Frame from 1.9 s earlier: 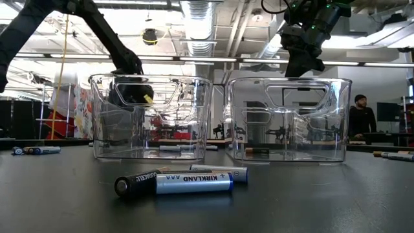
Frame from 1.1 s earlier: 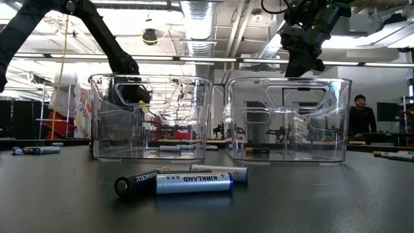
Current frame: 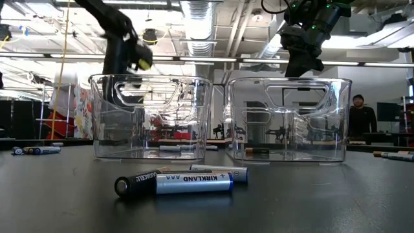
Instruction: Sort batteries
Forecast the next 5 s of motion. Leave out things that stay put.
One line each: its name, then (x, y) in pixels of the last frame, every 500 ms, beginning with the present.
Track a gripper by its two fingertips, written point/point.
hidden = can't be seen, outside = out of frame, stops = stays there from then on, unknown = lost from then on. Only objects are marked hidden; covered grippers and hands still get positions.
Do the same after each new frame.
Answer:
black and copper battery: hidden hidden (243, 66) (262, 86) (279, 115) (287, 150) stops
robot's left gripper: (105, 112)/(105, 113) (168, 71)/(168, 71) (225, 74)/(226, 73) (269, 97)/(270, 97) (268, 110)/(271, 109) (274, 116)/(277, 115) (272, 118)/(278, 116) (258, 68)/(265, 64) (165, 53)/(172, 56) (103, 85)/(108, 87) (97, 95)/(96, 99)
robot's right gripper: (285, 78)/(288, 81) (280, 75)/(283, 79) (297, 82)/(300, 85) (311, 85)/(314, 88) (325, 88)/(327, 90) (333, 90)/(335, 91) (333, 86)/(336, 88) (333, 86)/(335, 88) (327, 86)/(330, 88) (319, 85)/(323, 87) (317, 85)/(322, 87)

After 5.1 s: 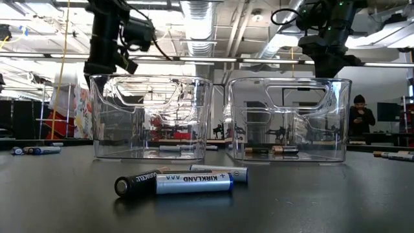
robot's left gripper: (97, 99)/(95, 102) (97, 113)/(93, 119) (98, 117)/(94, 122) (90, 113)/(77, 117) (77, 116)/(61, 118) (69, 134)/(51, 135) (62, 145)/(41, 144) (63, 147)/(42, 148) (63, 146)/(49, 148) (63, 146)/(52, 147) (65, 144)/(56, 146)
robot's right gripper: (316, 85)/(322, 87) (315, 83)/(320, 86) (315, 83)/(320, 86) (315, 83)/(320, 86) (309, 82)/(314, 84) stops

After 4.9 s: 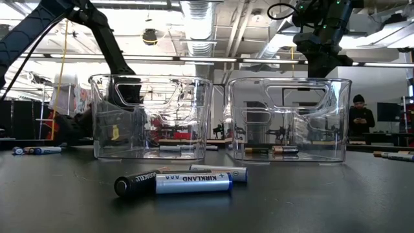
silver and blue battery: (62, 144) hidden hidden hidden (180, 95) (175, 110) (165, 139) (161, 150) stops
robot's left gripper: (64, 145)/(54, 146) (72, 135)/(65, 138) (82, 112)/(80, 114) (137, 80)/(139, 76) (169, 84)/(171, 79) (170, 116)/(174, 114) (160, 145)/(161, 147) (158, 151)/(159, 154) (166, 136)/(169, 136) (172, 94)/(173, 95) (162, 79)/(165, 74)
robot's right gripper: (308, 83)/(314, 85) (308, 83)/(313, 85) (304, 82)/(309, 84) (304, 82)/(309, 84) (305, 82)/(309, 84) (311, 83)/(314, 85) (312, 83)/(314, 85) (312, 83)/(314, 85) (312, 84)/(314, 85) (311, 84)/(314, 86) (316, 99)/(319, 101)

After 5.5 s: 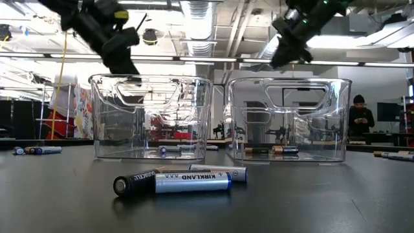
robot's left gripper: (141, 85)/(142, 81) (137, 93)/(138, 91) (134, 97)/(135, 93) (133, 97)/(136, 92) (135, 94)/(140, 91) (158, 90)/(165, 85) (183, 95)/(189, 91) (191, 106)/(195, 101) (197, 126)/(199, 123) (201, 140)/(202, 139) (202, 142)/(203, 142)
robot's right gripper: (268, 65)/(272, 68) (229, 72)/(232, 75) (216, 101)/(217, 101) (214, 118)/(215, 119) (223, 107)/(225, 110) (232, 106)/(234, 109) (245, 93)/(246, 95) (255, 97)/(256, 98) stops

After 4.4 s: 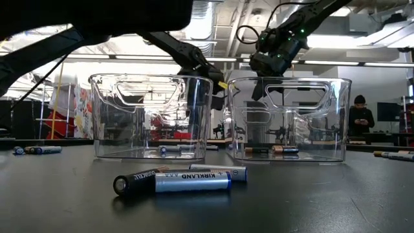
black and copper battery: hidden hidden hidden hidden hidden hidden hidden hidden hidden (240, 81) (270, 83)
robot's left gripper: (200, 140)/(201, 139) (203, 139)/(204, 139) (199, 148)/(199, 148) (197, 148)/(197, 148) (196, 147)/(196, 148) (194, 148)/(194, 148) (192, 146)/(192, 146) (193, 137)/(193, 137) (202, 104)/(202, 104) (244, 75)/(245, 75) (261, 83)/(262, 82)
robot's right gripper: (252, 98)/(253, 100) (252, 98)/(253, 99) (252, 98)/(253, 99) (251, 98)/(252, 99) (250, 97)/(251, 98) (250, 97)/(251, 98) (250, 97)/(251, 98) (251, 97)/(252, 99) (260, 101)/(261, 103) (264, 103)/(265, 104) (269, 105)/(270, 106)

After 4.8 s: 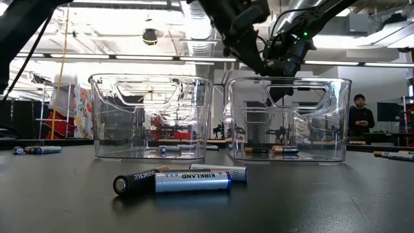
black and copper battery: (268, 72) (273, 99) (274, 124) (268, 134) (257, 149) (252, 150) stops
robot's left gripper: (259, 70)/(259, 70) (260, 102)/(261, 101) (270, 125)/(271, 125) (261, 136)/(262, 136) (259, 137)/(263, 135) (257, 119)/(262, 117) (244, 95)/(246, 93) (198, 93)/(200, 92) (161, 94)/(162, 94) (150, 100)/(151, 100) (145, 100)/(146, 100)
robot's right gripper: (267, 104)/(268, 106) (269, 105)/(270, 106) (272, 106)/(272, 107) (272, 105)/(272, 107) (272, 106)/(273, 107) (273, 106)/(273, 107) (266, 104)/(266, 105) (238, 90)/(239, 92) (207, 95)/(210, 96) (207, 124)/(210, 125) (205, 139)/(208, 140)

